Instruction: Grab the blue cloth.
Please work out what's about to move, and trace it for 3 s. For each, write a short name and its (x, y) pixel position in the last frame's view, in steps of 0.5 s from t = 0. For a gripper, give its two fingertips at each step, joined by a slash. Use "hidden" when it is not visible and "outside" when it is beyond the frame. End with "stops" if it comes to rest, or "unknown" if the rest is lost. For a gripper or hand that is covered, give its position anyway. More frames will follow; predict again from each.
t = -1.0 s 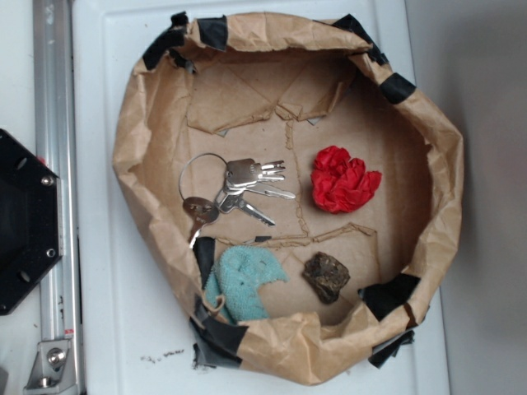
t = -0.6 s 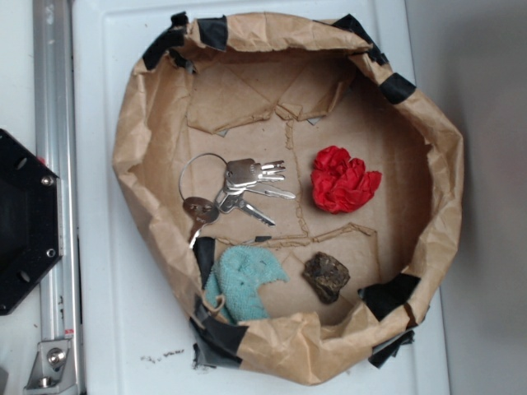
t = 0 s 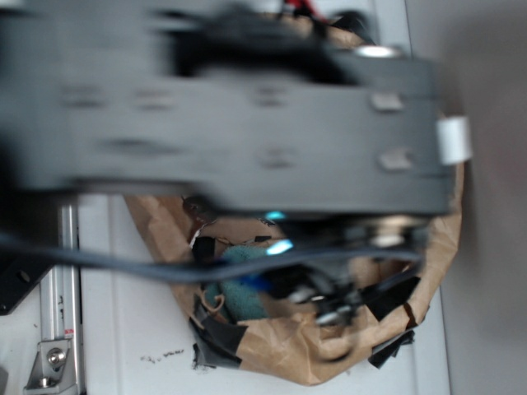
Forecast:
blue cloth: (242, 284) (242, 284) (242, 284) (242, 284) (242, 284) (238, 282) (231, 278)
black robot gripper: (259, 185)/(350, 169) (244, 173)/(319, 134) (216, 212)/(287, 169) (215, 251)/(285, 220) (209, 262)/(272, 242) (222, 260)/(240, 254) (221, 244)/(236, 241)

